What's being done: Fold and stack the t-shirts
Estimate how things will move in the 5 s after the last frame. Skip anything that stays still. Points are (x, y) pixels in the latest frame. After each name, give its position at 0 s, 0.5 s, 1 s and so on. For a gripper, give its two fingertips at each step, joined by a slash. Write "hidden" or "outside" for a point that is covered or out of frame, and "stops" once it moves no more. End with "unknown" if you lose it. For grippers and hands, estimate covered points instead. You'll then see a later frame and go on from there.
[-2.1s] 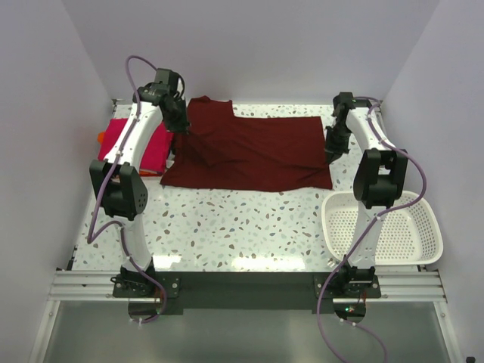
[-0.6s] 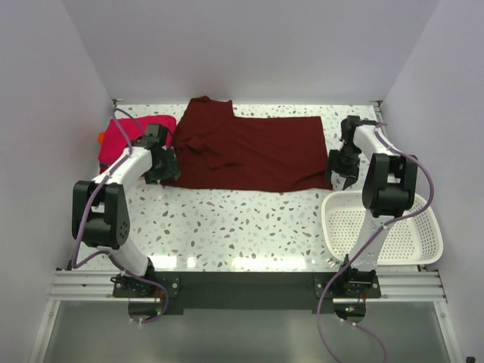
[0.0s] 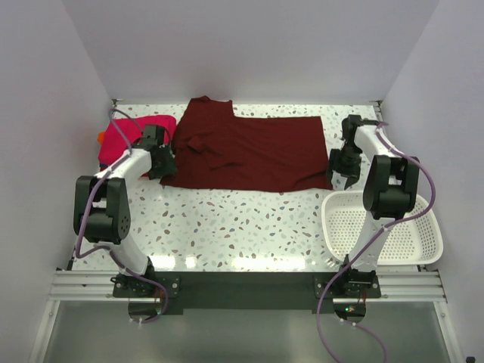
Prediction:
dark red t-shirt: (247, 151) (247, 151) (247, 152) (247, 155) (250, 164) stops
robot's left gripper: (161, 177)/(173, 173) (167, 185)/(168, 185) (165, 185)/(165, 184) (163, 189)/(163, 189) (160, 204)/(169, 200) (167, 174)/(187, 169) (213, 181)/(229, 179) (212, 181)/(225, 180) (216, 188)/(224, 187) (216, 188)/(220, 188) (220, 179)/(221, 179)
robot's right gripper: (329, 185)/(344, 188) (327, 187)/(340, 190) (330, 192)/(330, 192) (336, 196)/(336, 196) (345, 199)/(346, 199) (346, 176)/(362, 178) (330, 168)/(345, 171) (320, 179)/(334, 184) stops

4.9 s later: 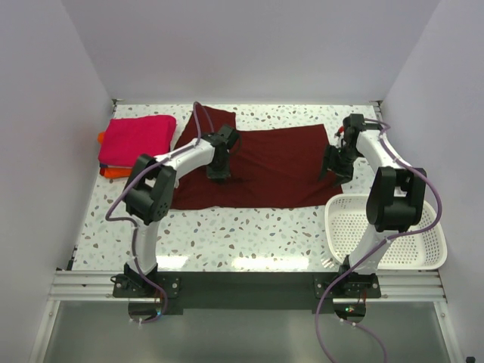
robot's left gripper: (219, 182)/(220, 182) (221, 177)/(221, 177) (231, 161)/(231, 161) (229, 156)/(242, 160) (223, 152)/(246, 156) (206, 180)/(230, 181) (203, 177)/(226, 177) (203, 177)/(226, 176) (197, 177)/(220, 173) stops
robot's right gripper: (319, 180)/(333, 185) (319, 180)/(333, 185) (319, 181)/(333, 185) (321, 180)/(335, 185) (323, 167)/(335, 170) (327, 172)/(340, 174) (329, 181)/(340, 184) (331, 182)/(331, 182) (331, 176)/(332, 176) (331, 163)/(340, 165) (331, 173)/(340, 176)

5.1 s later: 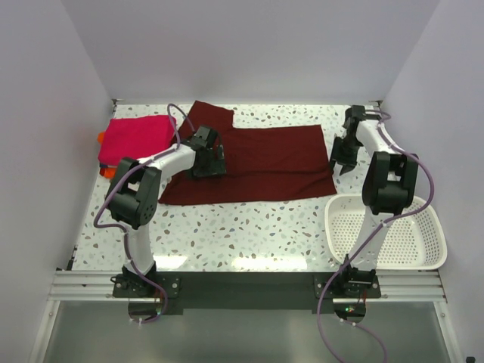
robot's left gripper: (198, 178)/(221, 174) (198, 177)/(221, 174) (198, 182)/(221, 178) (198, 182)/(221, 179) (201, 179)/(225, 178) (222, 176)/(246, 178) (228, 181)/(251, 184) (228, 182)/(251, 184) (227, 185)/(250, 187) stops
robot's right gripper: (331, 171)/(340, 174) (327, 178)/(333, 180) (325, 183)/(330, 185) (329, 196)/(334, 197) (330, 174)/(337, 177) (321, 173)/(327, 175) (321, 180)/(327, 182) (323, 182)/(329, 183) (326, 183)/(331, 184) (325, 185)/(330, 186) (323, 186)/(327, 187)

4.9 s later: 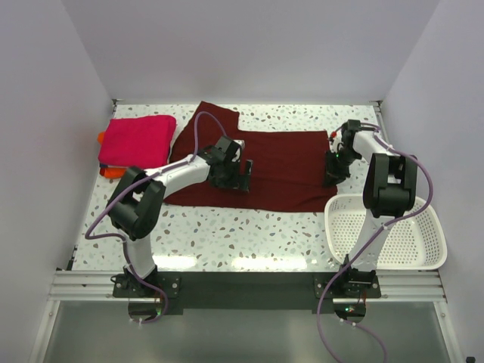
dark red t-shirt: (249, 164) (249, 164) (249, 163) (249, 163) (249, 163) (249, 163) (249, 167) (250, 172) (251, 182) (251, 186) (251, 186)
robot's left gripper: (226, 187)/(249, 190) (226, 187)/(249, 190) (226, 187)/(249, 189) (223, 187)/(246, 189) (216, 177)/(240, 179) (194, 164)/(218, 161) (186, 178)/(210, 175) (187, 188)/(211, 185) (192, 201)/(216, 198) (203, 167)/(228, 163) (200, 129)/(224, 126)
robot's right gripper: (323, 186)/(327, 186) (324, 188)/(325, 188) (324, 176)/(324, 176) (324, 177)/(324, 177) (324, 177)/(333, 178) (308, 155)/(325, 157) (292, 171)/(308, 173) (297, 177)/(313, 180) (303, 187)/(319, 190) (304, 161)/(321, 164) (315, 145)/(331, 150)

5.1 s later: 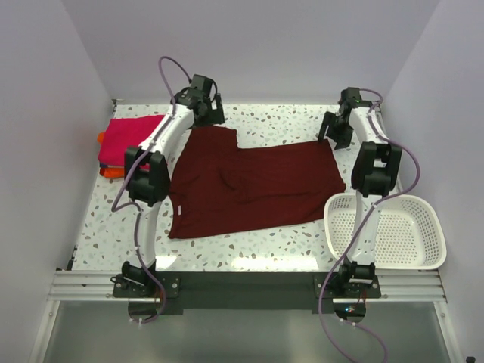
dark red t-shirt: (251, 186) (251, 186) (251, 186) (251, 186) (251, 186) (251, 186) (251, 185) (251, 187) (252, 188) (253, 195) (253, 199)
robot's left gripper: (197, 127)/(220, 123) (193, 125)/(215, 121) (187, 124)/(208, 120) (186, 126)/(207, 121) (192, 123)/(202, 121) (197, 121)/(197, 121) (196, 120)/(196, 120) (194, 121)/(194, 121) (185, 134)/(185, 134) (184, 150)/(184, 150) (184, 166)/(184, 166)
robot's right gripper: (319, 143)/(334, 148) (320, 139)/(334, 144) (324, 141)/(327, 143) (321, 144)/(324, 145) (319, 144)/(322, 146) (319, 146)/(319, 146) (321, 146)/(321, 146) (327, 143)/(327, 143) (332, 152)/(332, 152) (337, 161)/(337, 161) (340, 166)/(340, 166)

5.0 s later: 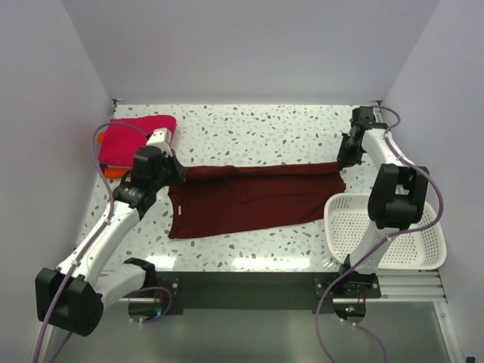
dark red t-shirt: (253, 199) (254, 200) (254, 201) (254, 201) (255, 196) (258, 185) (261, 174) (262, 167) stops
robot's left gripper: (185, 169)/(185, 169) (185, 187)/(185, 187) (172, 197)/(192, 193) (182, 179)/(204, 174) (191, 187)/(212, 182) (199, 164)/(219, 158) (203, 145)/(224, 141) (228, 157)/(248, 159) (224, 159)/(241, 161) (228, 155)/(237, 156) (232, 157)/(236, 158)
robot's right gripper: (341, 167)/(341, 167) (343, 171)/(343, 171) (343, 179)/(355, 182) (335, 157)/(344, 160) (325, 176)/(328, 177) (327, 164)/(330, 165) (321, 147)/(331, 152) (323, 147)/(334, 152) (323, 163)/(334, 167) (323, 170)/(334, 174) (323, 171)/(334, 175)

